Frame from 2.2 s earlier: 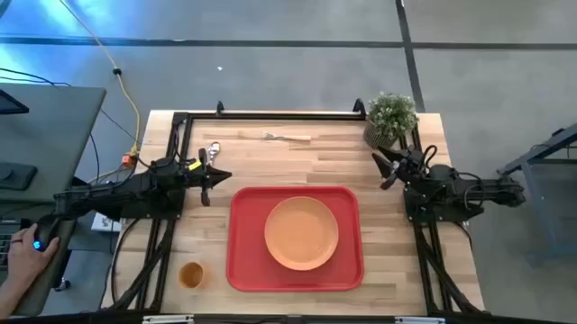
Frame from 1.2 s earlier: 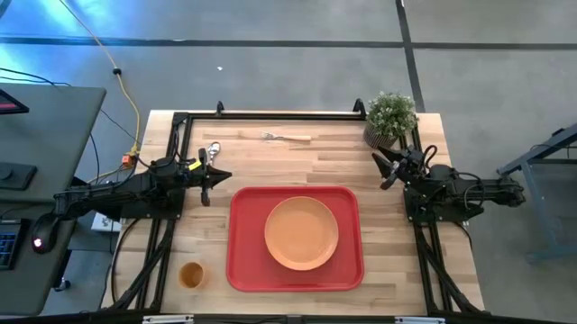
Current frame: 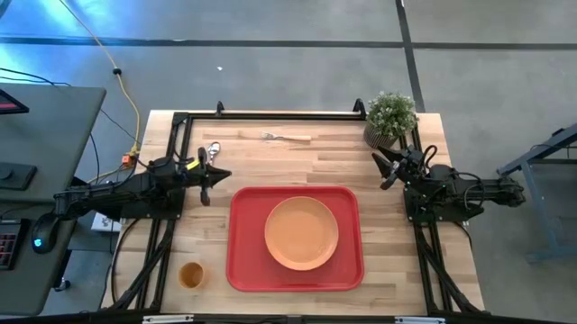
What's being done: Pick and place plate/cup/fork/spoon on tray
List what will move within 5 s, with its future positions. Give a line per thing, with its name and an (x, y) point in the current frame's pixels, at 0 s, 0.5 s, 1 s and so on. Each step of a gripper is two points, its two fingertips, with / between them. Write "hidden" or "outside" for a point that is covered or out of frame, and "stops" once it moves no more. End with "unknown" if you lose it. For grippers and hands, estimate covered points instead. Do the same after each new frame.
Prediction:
robot's left gripper: (231, 173)/(231, 173) (225, 161)/(225, 162) (237, 157)/(237, 157) (256, 161)/(257, 166) (281, 178)/(282, 186) (285, 186)/(286, 194) (283, 187)/(284, 195) (272, 176)/(275, 183) (270, 178)/(273, 186) (265, 176)/(269, 183) (258, 171)/(263, 177)
robot's right gripper: (372, 154)/(377, 147) (372, 153)/(377, 147) (367, 157)/(371, 153) (364, 153)/(370, 150) (347, 170)/(352, 166) (323, 183)/(329, 176) (302, 172)/(307, 163) (305, 136)/(309, 128) (307, 143)/(310, 136) (308, 142)/(309, 141) (298, 148)/(299, 146)

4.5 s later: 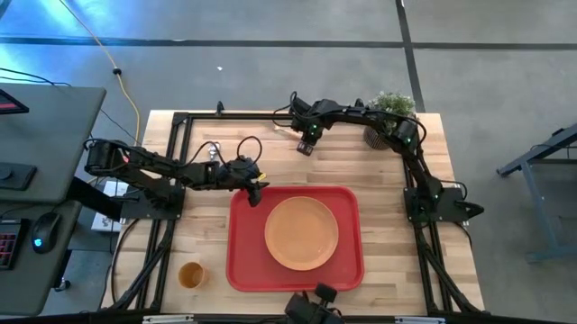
fork with peach handle: (285, 131) (278, 137) (270, 143) (292, 137) (307, 147) (309, 154) (309, 158) (300, 160) (269, 179) (258, 220) (257, 224)
robot's left gripper: (265, 176)/(269, 183) (258, 171)/(263, 177) (254, 171)/(258, 175) (253, 166)/(258, 171) (286, 166)/(289, 174) (299, 151)/(303, 159) (301, 144)/(304, 149) (303, 154)/(303, 154) (270, 182)/(270, 182) (261, 218)/(261, 218) (258, 231)/(258, 231)
robot's right gripper: (308, 142)/(309, 141) (298, 148)/(299, 146) (287, 155)/(288, 153) (309, 151)/(311, 149) (317, 161)/(319, 159) (319, 168)/(322, 166) (315, 169)/(318, 166) (312, 173)/(316, 169) (308, 177)/(314, 170) (307, 177)/(313, 171) (302, 183)/(307, 176)

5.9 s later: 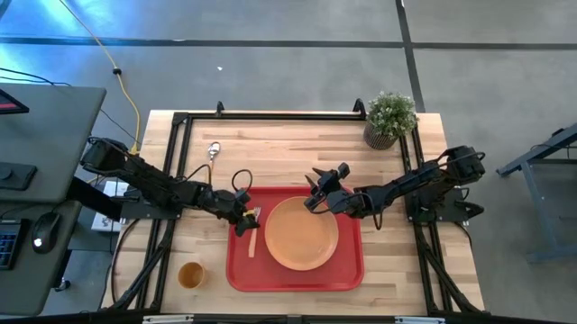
spoon with light orange handle: (211, 165) (211, 165) (211, 165) (211, 165) (211, 165) (211, 165) (210, 164) (212, 163) (231, 161) (240, 182) (249, 210)
robot's left gripper: (258, 223)/(260, 227) (257, 227)/(258, 232) (254, 216)/(256, 221) (229, 165)/(233, 168) (212, 150)/(215, 151) (209, 154)/(215, 157) (210, 154)/(213, 155) (215, 154)/(216, 155) (238, 152)/(238, 153) (249, 179)/(250, 179) (252, 212)/(252, 212)

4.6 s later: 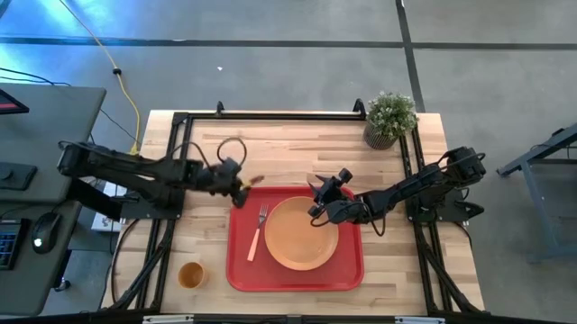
spoon with light orange handle: (241, 187) (250, 216) (252, 230) (246, 226) stops
robot's left gripper: (250, 188)/(250, 188) (256, 218)/(256, 219) (252, 222)/(253, 222) (246, 217)/(248, 218) (247, 217)/(252, 221) (239, 235)/(239, 241) (224, 235)/(222, 241) (196, 254)/(194, 260) (196, 261)/(193, 267) (198, 263)/(197, 269) (199, 264)/(198, 270)
robot's right gripper: (309, 183)/(315, 176) (308, 185)/(313, 178) (308, 184)/(313, 178) (308, 182)/(314, 176) (307, 184)/(313, 177) (300, 204)/(304, 196) (305, 217)/(308, 211) (306, 218)/(309, 211) (307, 217)/(310, 211) (306, 210)/(309, 203) (306, 208)/(309, 201)

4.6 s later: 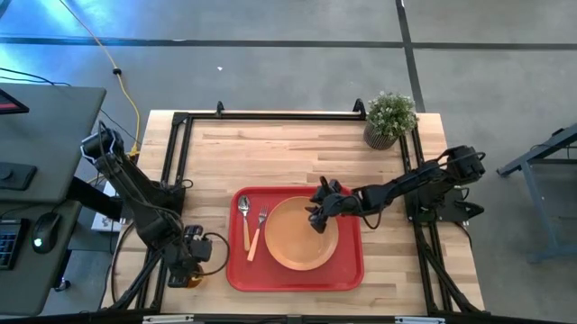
orange cup: (192, 275) (194, 273) (195, 272) (200, 264) (220, 231) (246, 200) (297, 176) (327, 182) (336, 192) (331, 201) (330, 204)
robot's left gripper: (199, 264)/(197, 270) (199, 264)/(198, 270) (202, 262)/(200, 268) (208, 253)/(208, 254) (220, 220)/(220, 220) (239, 191)/(239, 191) (292, 165)/(292, 166) (325, 168)/(326, 169) (336, 181)/(336, 181) (327, 193)/(327, 193) (327, 198)/(327, 198)
robot's right gripper: (306, 208)/(309, 201) (306, 208)/(309, 201) (306, 206)/(309, 199) (306, 205)/(309, 199) (308, 204)/(313, 197) (321, 208)/(328, 202) (329, 208)/(335, 203) (336, 189)/(344, 182) (342, 187)/(350, 180) stops

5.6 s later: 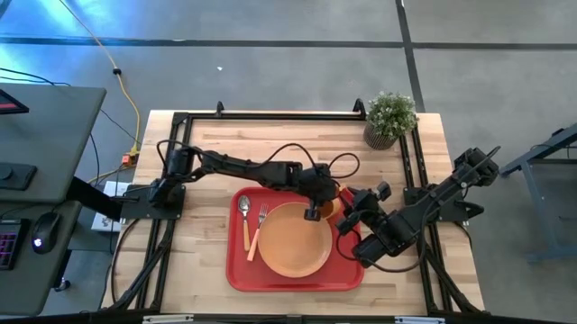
orange cup: (329, 207) (337, 202) (343, 200) (343, 200) hidden hidden hidden (343, 200) stops
robot's left gripper: (331, 195)/(331, 200) (337, 189)/(336, 197) (339, 187)/(338, 197) (335, 189)/(333, 198) (287, 182)/(286, 191) (268, 177)/(267, 183) (261, 175)/(261, 181) (252, 176)/(252, 182) (252, 176)/(252, 182) (233, 170)/(233, 171) (222, 176)/(222, 176)
robot's right gripper: (340, 195)/(348, 188) (340, 195)/(347, 188) (340, 195)/(347, 189) (338, 194)/(345, 188) (333, 191)/(341, 186) (302, 209)/(306, 200) (297, 208)/(297, 197) (334, 183)/(334, 173) (353, 161)/(356, 153) (365, 168)/(365, 168) (363, 184)/(363, 184)

